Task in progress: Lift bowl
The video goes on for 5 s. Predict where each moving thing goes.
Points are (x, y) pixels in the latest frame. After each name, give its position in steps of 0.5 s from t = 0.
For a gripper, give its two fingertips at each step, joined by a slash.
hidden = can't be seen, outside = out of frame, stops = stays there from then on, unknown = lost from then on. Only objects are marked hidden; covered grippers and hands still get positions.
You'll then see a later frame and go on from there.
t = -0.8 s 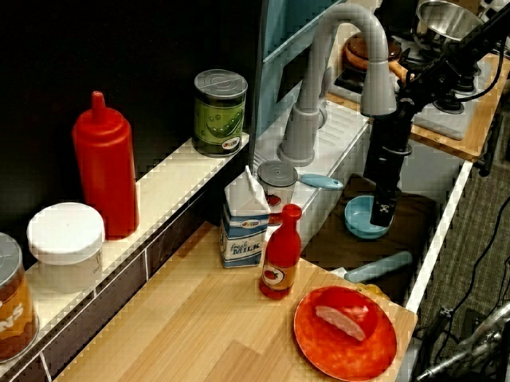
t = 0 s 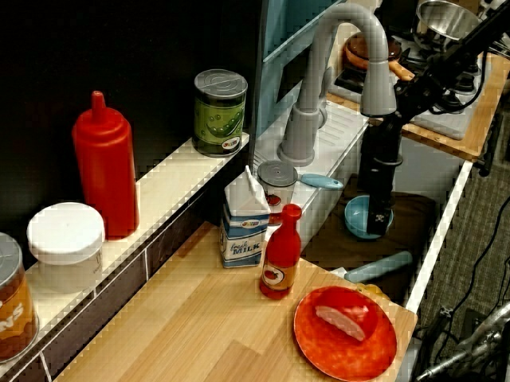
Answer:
light blue bowl: (368, 217) (368, 217) (368, 217) (374, 222) (378, 225) (381, 223) (383, 222) (387, 217) (393, 197) (400, 177) (411, 156)
black robot gripper: (375, 236)/(383, 208) (372, 240)/(380, 213) (368, 244)/(376, 218) (371, 250)/(378, 226) (374, 253)/(380, 231) (377, 249)/(381, 232) (379, 246)/(382, 233) (383, 240)/(384, 230) (388, 220)/(390, 211) (394, 200)/(396, 191) (404, 177)/(406, 168)

